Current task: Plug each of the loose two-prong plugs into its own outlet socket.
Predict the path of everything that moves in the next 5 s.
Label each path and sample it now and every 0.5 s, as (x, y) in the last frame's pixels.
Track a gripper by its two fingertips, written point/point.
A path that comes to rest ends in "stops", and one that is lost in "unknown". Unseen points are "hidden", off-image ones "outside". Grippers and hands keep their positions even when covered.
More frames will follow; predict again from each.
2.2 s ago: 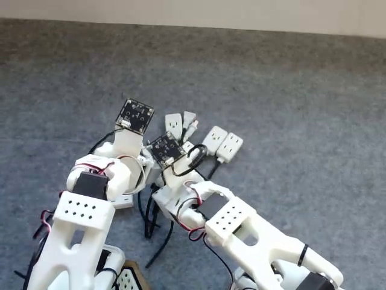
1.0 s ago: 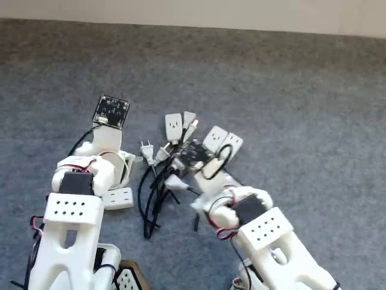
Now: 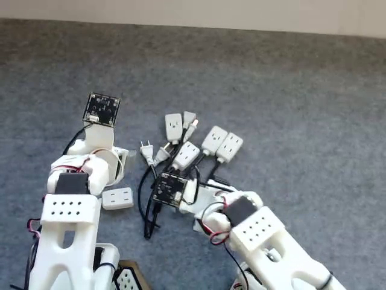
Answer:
white two-prong plug with black cord: hidden hidden hidden (189, 216) (189, 216) (187, 214) (187, 211) (189, 208) (189, 206) stops
right gripper: (196, 227)/(205, 207) (194, 227)/(202, 208) (191, 227)/(198, 208) (191, 227)/(196, 209) (192, 228)/(195, 210) (191, 225)/(193, 208) (189, 218)/(191, 205) (191, 215)/(192, 202) (193, 212)/(194, 201) stops

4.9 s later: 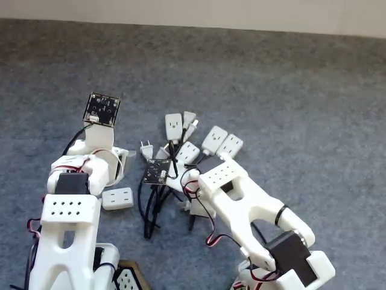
white two-prong plug with black cord: (189, 206) (187, 199) (185, 192) (175, 191) (166, 191) (160, 190) (164, 190) (168, 190) hidden hidden hidden
left gripper: (135, 152)/(133, 156) (127, 150)/(125, 154) (118, 149)/(116, 152) (132, 158)/(130, 162) (147, 168)/(144, 173) (155, 176)/(153, 181) (122, 169)/(120, 174) (72, 153)/(70, 158) outside outside outside
right gripper: (192, 212)/(194, 201) (189, 205)/(192, 195) (186, 198)/(191, 188) (177, 197)/(182, 188) (167, 197)/(172, 188) (162, 196)/(168, 188) (166, 195)/(171, 187) (164, 194)/(170, 187) (151, 191)/(159, 187) (142, 190)/(150, 188) (137, 193)/(146, 190)

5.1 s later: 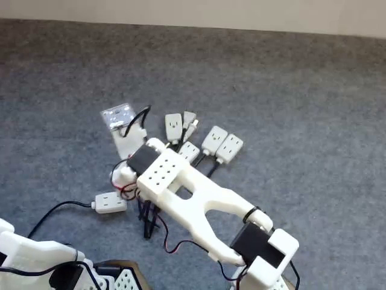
right gripper: (136, 193)/(145, 190) (136, 196)/(145, 194) (136, 199)/(145, 197) (134, 198)/(143, 196) (128, 202)/(137, 201) (131, 202)/(140, 201) (130, 201)/(139, 201) (125, 195)/(134, 196) (132, 197)/(141, 197) (133, 199)/(142, 200) (132, 199)/(141, 202)

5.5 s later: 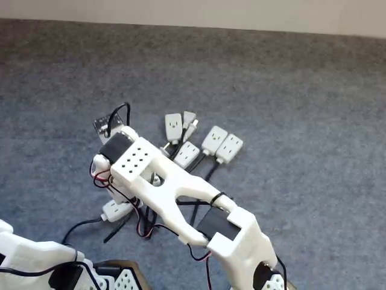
white two-prong plug with black cord: (136, 204) hidden (134, 200) (129, 208) (128, 208) (128, 204) (128, 199) (129, 199) (129, 200) (121, 201) (122, 197)
right gripper: (130, 200)/(139, 204) (128, 190)/(137, 193) (128, 197)/(138, 201) (124, 205)/(134, 208) (122, 204)/(132, 208) (123, 200)/(133, 204) (123, 195)/(133, 199) (124, 195)/(133, 199) (123, 196)/(133, 200) (111, 201)/(127, 196) (148, 140)/(166, 131)

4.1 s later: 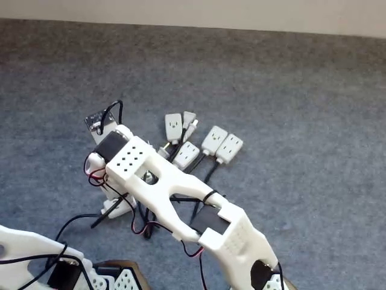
white two-prong plug with black cord: (128, 201) (119, 201) (123, 196) (123, 197) (123, 197) hidden hidden hidden hidden hidden hidden
white outlet socket with black cord: (118, 206) (115, 206) (117, 205) (117, 205) (117, 204) (117, 203) (118, 201) (77, 171) (37, 141) (4, 119) (2, 128)
left gripper: outside outside (27, 111)/(29, 119) (62, 159)/(65, 174) (93, 198)/(96, 218) (103, 196)/(109, 213) (113, 193)/(122, 209) (73, 165)/(84, 178) (33, 136)/(45, 147) (1, 114)/(14, 122) outside
right gripper: (122, 196)/(133, 200) (109, 202)/(125, 195) (158, 124)/(176, 115) (199, 167)/(214, 161) (232, 203)/(245, 199) (234, 206)/(246, 201) (235, 208)/(247, 204) stops

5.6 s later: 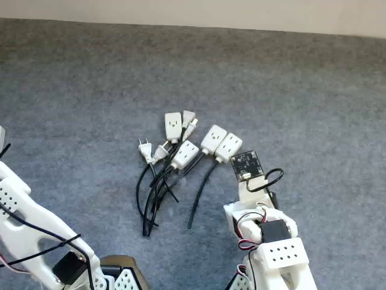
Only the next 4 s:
white outlet socket with black cord: (185, 154) (185, 154) (185, 154) (184, 154) (180, 154) (174, 155) (173, 149) (168, 133) (140, 169)
white three-hole socket with black cord: (173, 126) (173, 126) (173, 126) hidden hidden hidden hidden hidden (163, 123)
left gripper: outside outside (105, 105)/(117, 118) (172, 149)/(188, 161) (171, 150)/(185, 160) (166, 149)/(178, 162) (163, 145)/(171, 161) (156, 129)/(163, 145) (127, 162)/(131, 180)
right gripper: (239, 209)/(251, 205) (251, 206)/(264, 203) (268, 200)/(280, 200) (267, 199)/(279, 199) (264, 199)/(276, 198) (262, 199)/(274, 198) stops

